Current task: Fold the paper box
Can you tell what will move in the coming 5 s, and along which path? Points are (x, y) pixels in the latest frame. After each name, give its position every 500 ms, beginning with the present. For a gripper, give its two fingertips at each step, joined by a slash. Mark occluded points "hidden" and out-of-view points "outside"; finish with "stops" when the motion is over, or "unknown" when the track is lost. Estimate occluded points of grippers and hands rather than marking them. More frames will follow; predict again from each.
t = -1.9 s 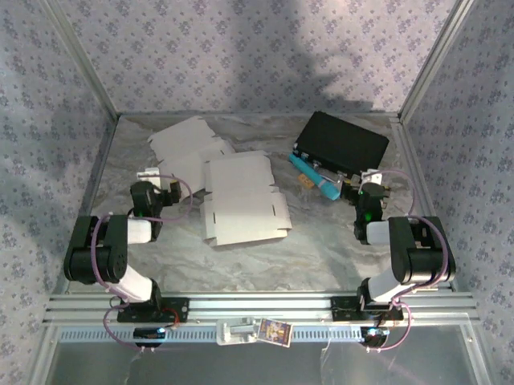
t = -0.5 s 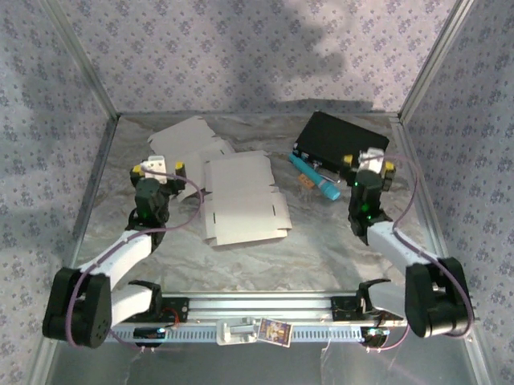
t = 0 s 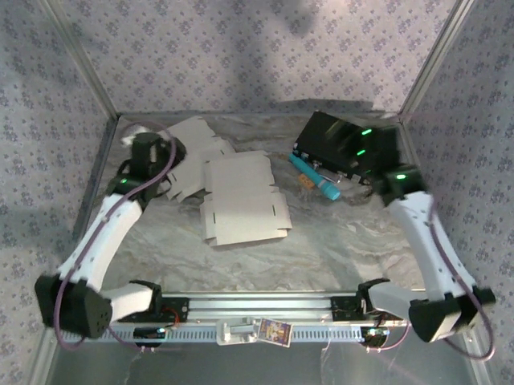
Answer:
white cardboard box blank: (243, 198) (243, 198) (243, 198) (243, 194) (242, 190) (246, 178) (272, 145) (268, 149) (264, 167) (265, 184) (264, 199)
robot's left gripper: (159, 160)/(176, 146) (189, 200)/(197, 194) (197, 209)/(204, 203) (201, 210)/(208, 206) (205, 213)/(211, 209) (203, 211)/(215, 204) (191, 179)/(209, 175) (208, 176)/(232, 188) (216, 165)/(236, 176) (226, 170)/(245, 184) (188, 159)/(206, 160)
robot's right gripper: (338, 130)/(359, 150) (258, 231)/(270, 244) (243, 232)/(251, 246) (247, 227)/(252, 237) (249, 221)/(252, 228) (250, 214)/(250, 214) (273, 147)/(273, 147) (279, 137)/(279, 138) (283, 159)/(283, 159) (289, 170)/(289, 170) (284, 159)/(284, 159)

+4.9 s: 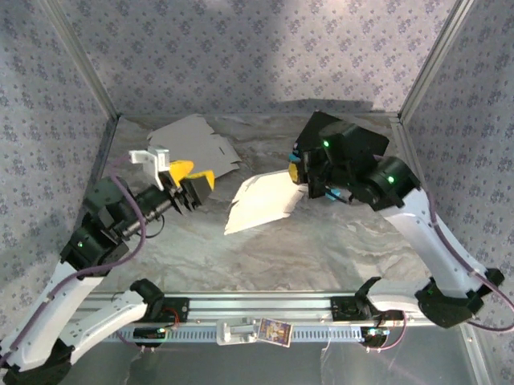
white cardboard box blank: (267, 198) (255, 201) (255, 207) (254, 206) (254, 207) (256, 206) (256, 206) (255, 204) (255, 203) (259, 201) (261, 200)
robot's left gripper: (196, 164)/(215, 172) (189, 171)/(200, 161) (211, 178)/(220, 166) (214, 179)/(223, 167) (220, 180)/(227, 170) (184, 191)/(189, 182) (186, 207)/(191, 203) (191, 216)/(195, 215) (201, 217)/(209, 218) (210, 216)/(219, 218) (214, 213)/(224, 216)
robot's right gripper: (292, 170)/(292, 170) (252, 160)/(252, 160) (245, 167)/(245, 167) (243, 167)/(243, 167) (246, 168)/(246, 168) (256, 164)/(256, 164) (243, 173)/(243, 174) (237, 180)/(237, 180) stops

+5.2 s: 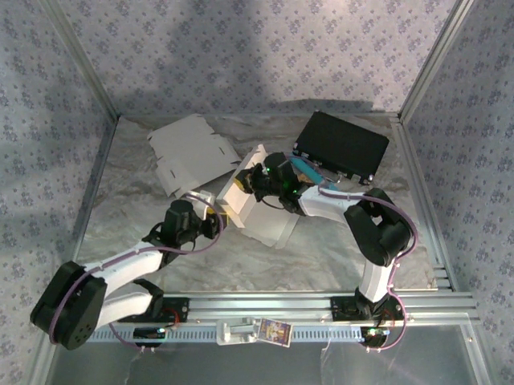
robot's left gripper: (217, 212)/(227, 215) (222, 211)/(230, 215) (223, 211)/(230, 213) (222, 208)/(230, 210) (222, 204)/(231, 206) (222, 201)/(227, 202) (226, 199)/(226, 199) (227, 197)/(227, 197) (228, 200)/(228, 200) stops
robot's right gripper: (235, 178)/(235, 178) (237, 174)/(237, 174) (241, 178)/(241, 178) (241, 179)/(241, 179) (242, 177)/(242, 177) (243, 177)/(243, 177) (244, 174)/(244, 175) (245, 173)/(245, 173) (245, 174)/(246, 182) (253, 170)/(254, 176) (254, 171)/(254, 171)

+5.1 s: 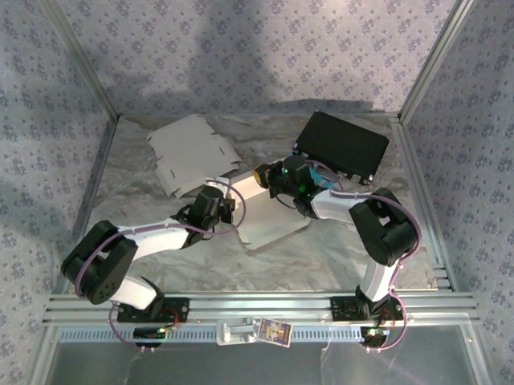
white cardboard box blank: (267, 204) (267, 204) (266, 205) (261, 204) (252, 203) (250, 208) stops
robot's left gripper: (228, 200)/(231, 201) (228, 197)/(234, 198) (231, 193)/(231, 193) (227, 194)/(227, 194) (210, 195)/(210, 195) (211, 201)/(211, 201) (212, 200)/(212, 200) stops
robot's right gripper: (254, 172)/(254, 172) (255, 171)/(255, 172) (257, 169)/(257, 170) (256, 169)/(256, 174) (275, 155)/(281, 168) (269, 146)/(279, 156) (276, 163)/(284, 176) (277, 156)/(283, 168) (275, 152)/(280, 165) (276, 165)/(281, 179) (280, 165)/(283, 175)

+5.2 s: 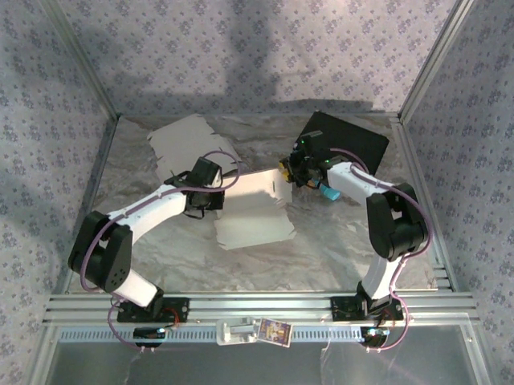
white cardboard box blank: (255, 209) (254, 209) (251, 210) (260, 197) (269, 185) (274, 178) (274, 178) (272, 179) (270, 180) (269, 181) (270, 184)
robot's left gripper: (216, 202)/(216, 202) (217, 202)/(217, 202) (215, 202)/(215, 202) (218, 201)/(218, 201) (228, 182)/(228, 182) (241, 176)/(241, 176) (241, 178)/(241, 178) (241, 178)/(241, 178) (239, 180)/(239, 180) (238, 180)/(238, 180) (237, 184)/(237, 184)
robot's right gripper: (281, 166)/(284, 173) (281, 170)/(282, 173) (273, 178)/(277, 184) (285, 177)/(290, 183) (329, 170)/(333, 174) (318, 144)/(323, 148) (321, 148)/(325, 151) (313, 152)/(318, 155) (302, 154)/(308, 157) (294, 157)/(301, 158) (292, 167)/(299, 165)

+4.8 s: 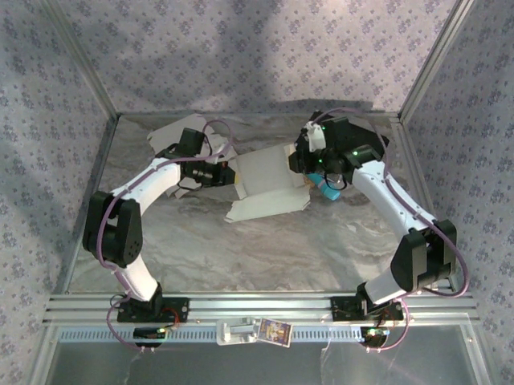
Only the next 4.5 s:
white cardboard box blank: (269, 182) (272, 189) (272, 204) (269, 221) stops
robot's left gripper: (237, 181)/(237, 181) (237, 187)/(237, 187) (236, 205)/(236, 205) (233, 222)/(233, 222) (232, 219)/(232, 219) (233, 219)/(233, 219) stops
robot's right gripper: (290, 162)/(300, 161) (299, 170)/(299, 170) (296, 188)/(296, 188) (292, 205)/(294, 205) (290, 207)/(295, 207) (295, 203)/(296, 203) (296, 205)/(297, 205) stops

